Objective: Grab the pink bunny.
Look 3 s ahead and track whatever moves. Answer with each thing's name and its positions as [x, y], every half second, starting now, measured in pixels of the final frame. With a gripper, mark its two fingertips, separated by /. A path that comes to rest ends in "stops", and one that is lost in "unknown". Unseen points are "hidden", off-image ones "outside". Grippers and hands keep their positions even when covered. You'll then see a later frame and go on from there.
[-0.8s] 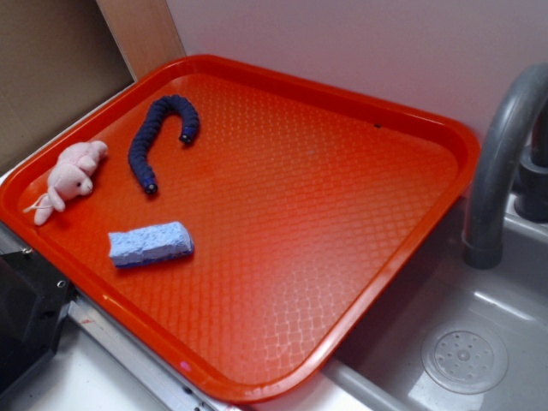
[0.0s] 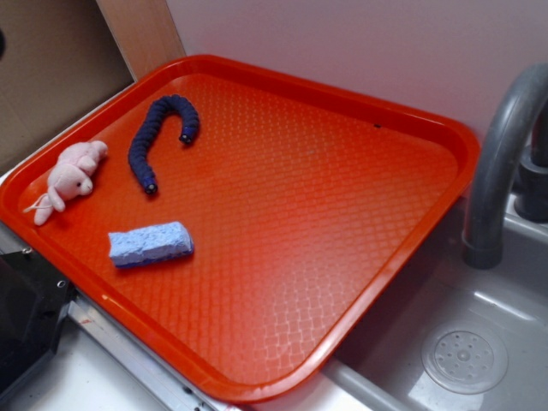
pink plush bunny: [72, 176] [72, 176] [72, 176] [71, 175] [73, 170] [70, 131] [61, 71]
robot's right gripper: outside outside/[44, 82] [21, 116]/[76, 122] [52, 143]/[104, 152] [68, 152]/[112, 162] [68, 150]/[100, 159] [71, 71]/[98, 80]

